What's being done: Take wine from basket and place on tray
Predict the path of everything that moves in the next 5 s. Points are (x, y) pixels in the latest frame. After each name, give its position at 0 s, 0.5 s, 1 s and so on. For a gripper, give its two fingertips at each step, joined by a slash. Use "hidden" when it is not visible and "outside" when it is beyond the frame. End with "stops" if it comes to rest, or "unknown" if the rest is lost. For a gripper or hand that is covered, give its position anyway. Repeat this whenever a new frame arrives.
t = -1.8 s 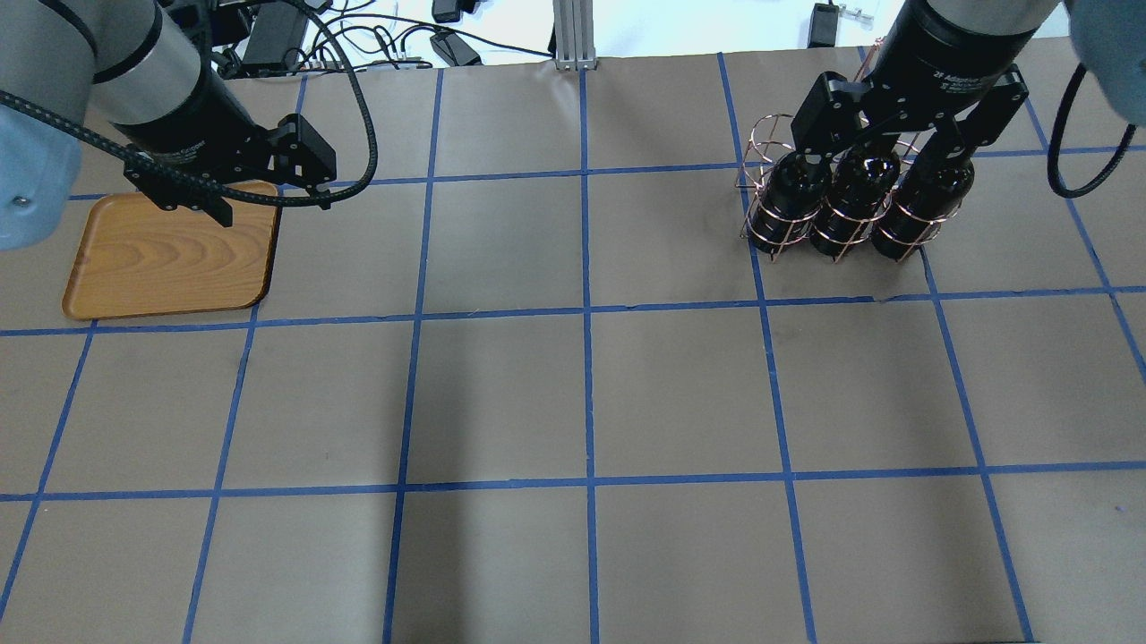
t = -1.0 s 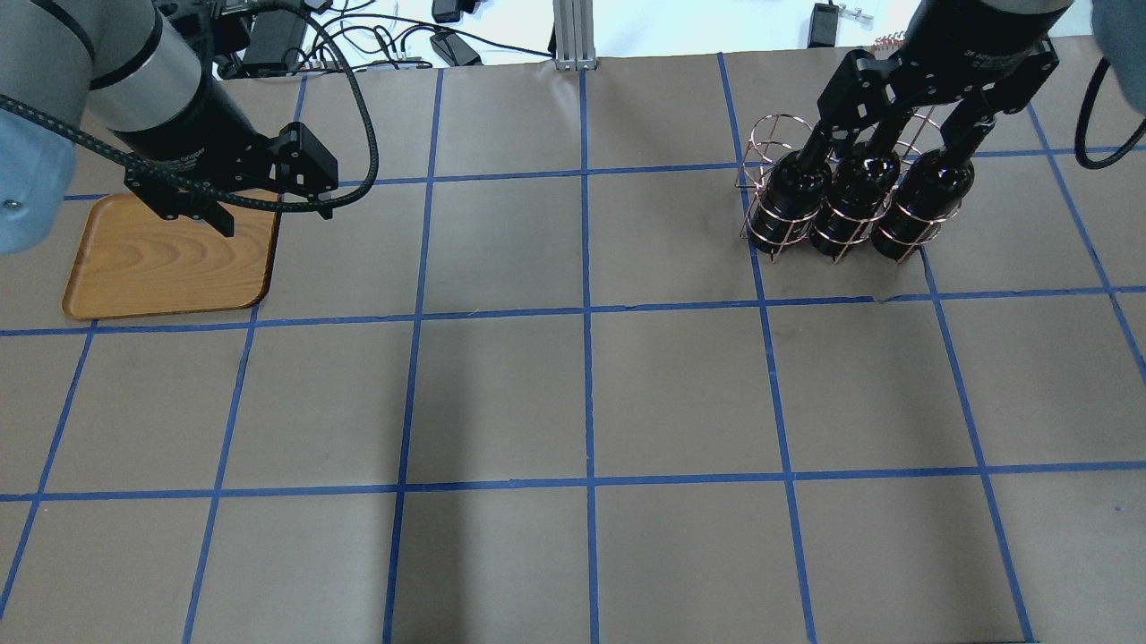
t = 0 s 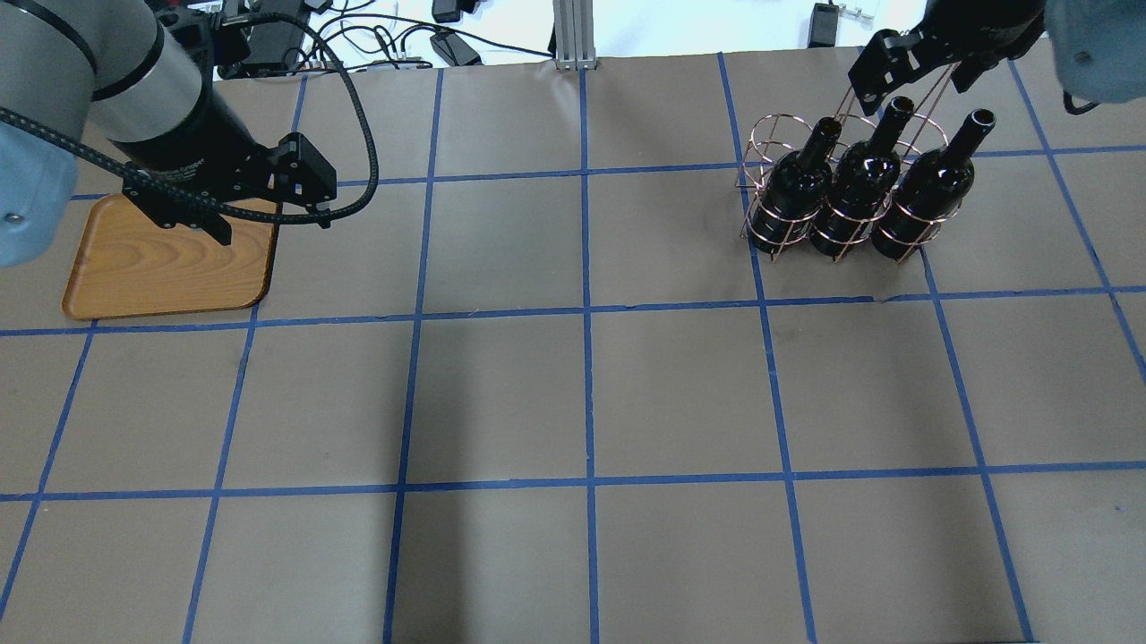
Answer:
robot's right gripper: (874, 102)/(960, 81) (882, 105)/(951, 87) (889, 106)/(953, 90) (886, 110)/(945, 95) (881, 111)/(939, 97) (880, 112)/(932, 99) (877, 113)/(929, 100) (874, 117)/(924, 105) (875, 119)/(920, 108) (883, 118)/(910, 112) (876, 119)/(924, 108)

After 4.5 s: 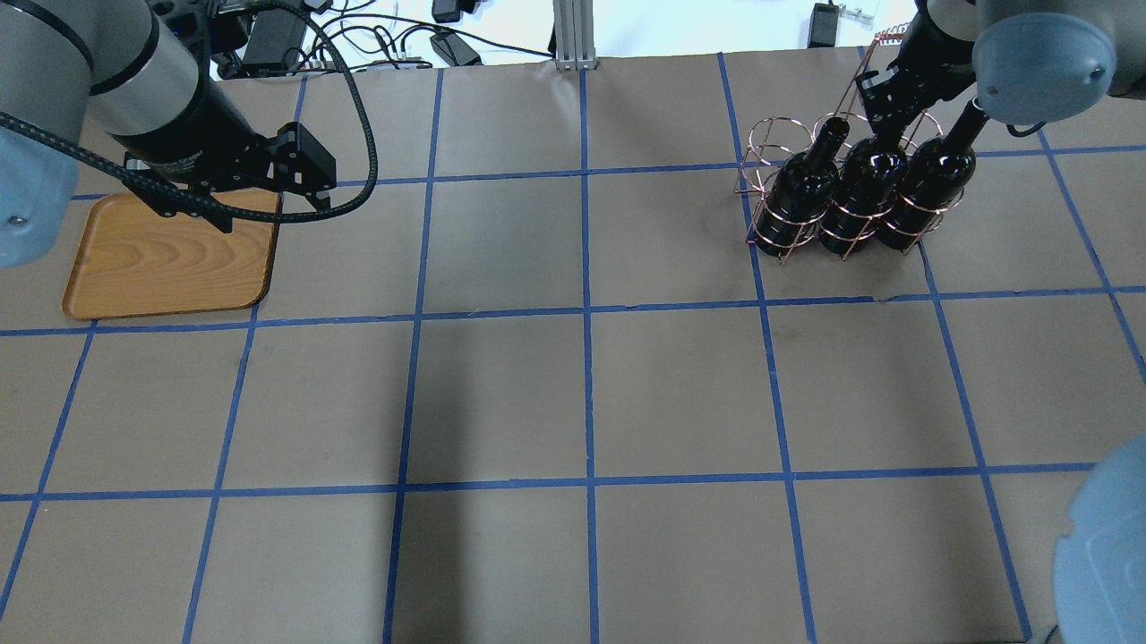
robot's right gripper: (883, 118)/(910, 112) (876, 119)/(922, 109) (878, 121)/(924, 110) (881, 124)/(923, 114) (888, 129)/(914, 123) (888, 135)/(914, 129) (881, 138)/(921, 129) (882, 147)/(918, 138) (885, 152)/(913, 146) (889, 152)/(915, 146) (898, 140)/(925, 134)

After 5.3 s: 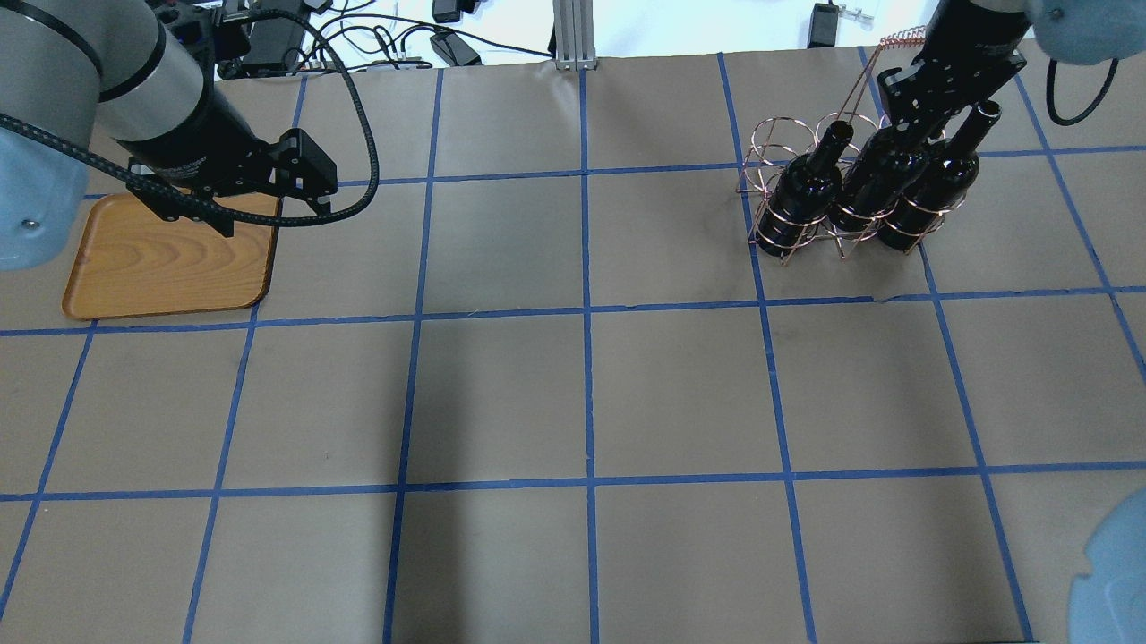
dark wine bottle: (883, 170) (899, 178) (897, 190) (864, 206) (740, 234) (614, 280) (580, 301) (547, 322) (529, 332) stops
robot's left gripper: (235, 228)/(324, 213) (236, 228)/(325, 213) (234, 226)/(323, 210) (226, 223)/(316, 210) (218, 226)/(310, 214) (213, 239)/(308, 228) (216, 271)/(313, 258) (219, 260)/(314, 247) (219, 259)/(313, 248) (230, 262)/(323, 247) (306, 246)/(396, 229)
robot's right gripper: (906, 133)/(934, 127) (926, 140)/(956, 133) (943, 150)/(974, 143) (903, 167)/(934, 160) (751, 200)/(783, 196) (611, 251)/(642, 250) (532, 298)/(560, 299) (526, 315)/(555, 315) (512, 300)/(569, 300) (553, 244)/(639, 249) (678, 177)/(768, 179)

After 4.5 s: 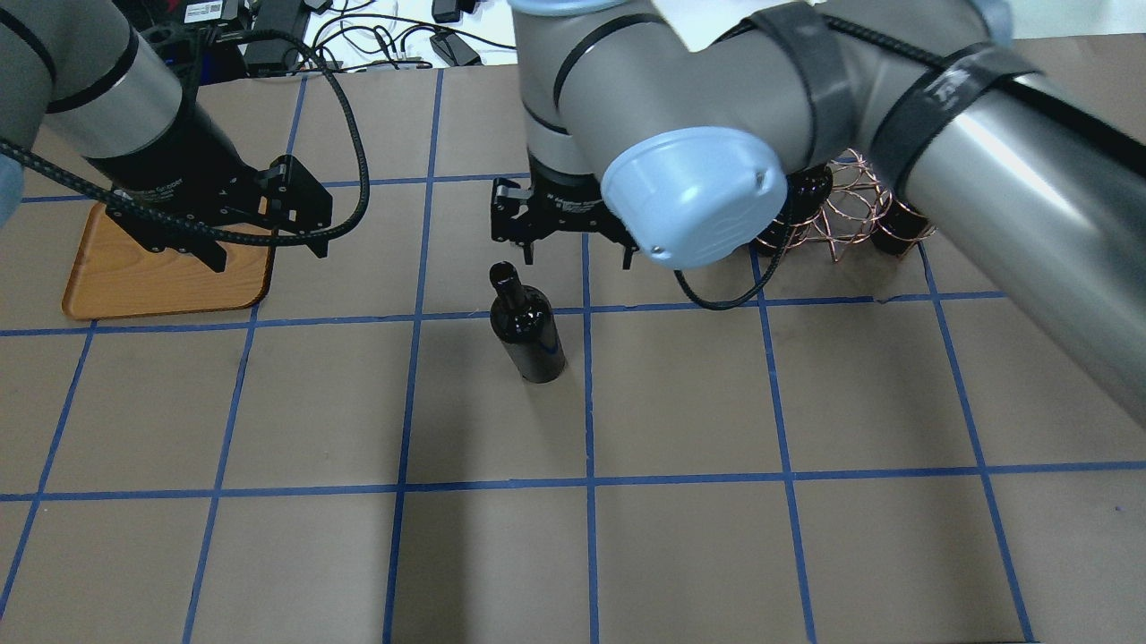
dark wine bottle: (528, 331) (530, 332) (531, 332) (532, 333) (532, 333) (532, 333) (532, 333) (529, 326) (525, 316) (423, 254) (261, 209)
robot's left gripper: (228, 262)/(322, 248) (299, 245)/(389, 227) (396, 255)/(484, 246) (454, 267)/(537, 257) (485, 294)/(565, 285) (486, 295)/(566, 288) (493, 294)/(561, 288) (506, 297)/(543, 293) (502, 284)/(530, 282) (402, 220)/(432, 219) (197, 167)/(225, 166)
robot's right gripper: (544, 250)/(629, 255) (669, 181)/(759, 183) (737, 176)/(829, 167) (768, 175)/(860, 168) (796, 175)/(888, 171) (800, 177)/(894, 173) (810, 181)/(909, 177) (815, 186)/(914, 181) (815, 198)/(913, 193) stops

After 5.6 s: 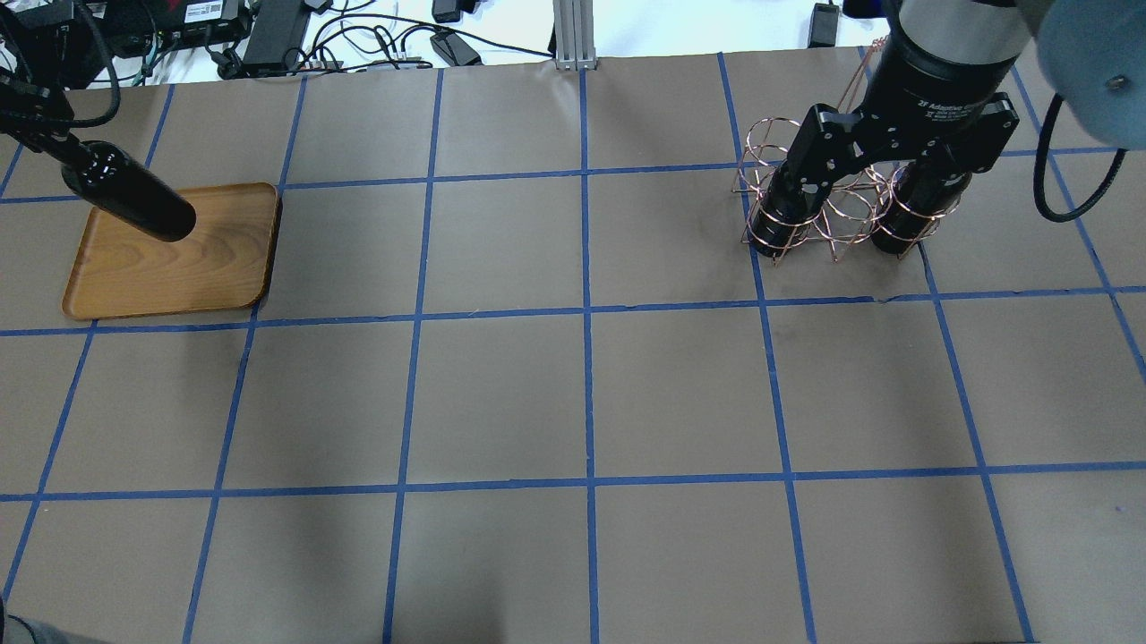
dark wine bottle: (124, 186) (79, 202) (85, 224) (94, 234) (110, 238) (129, 241) (140, 245) stops
robot's left gripper: (46, 146)/(74, 149) outside/(16, 164) (1, 182)/(26, 187) (10, 193)/(34, 197) (23, 197)/(47, 201) (49, 198)/(73, 201) (64, 201)/(87, 203) (60, 201)/(91, 204) (42, 190)/(94, 194) (57, 163)/(113, 166) (154, 139)/(219, 137)

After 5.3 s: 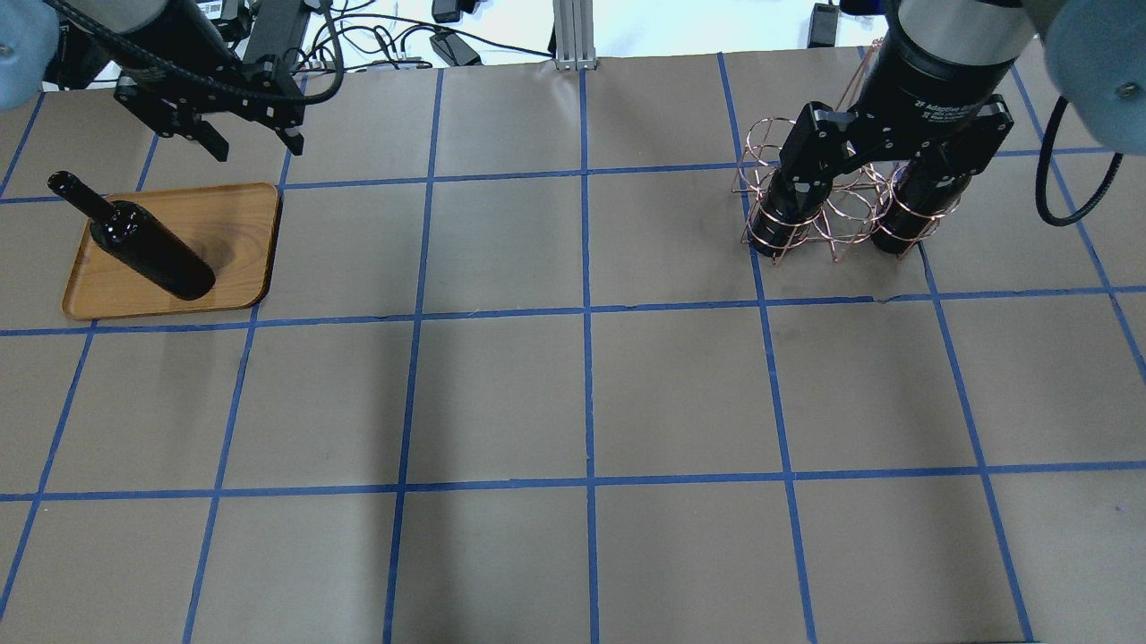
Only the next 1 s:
robot's left gripper: (226, 153)/(294, 146) (280, 184)/(356, 180) (280, 176)/(360, 174)

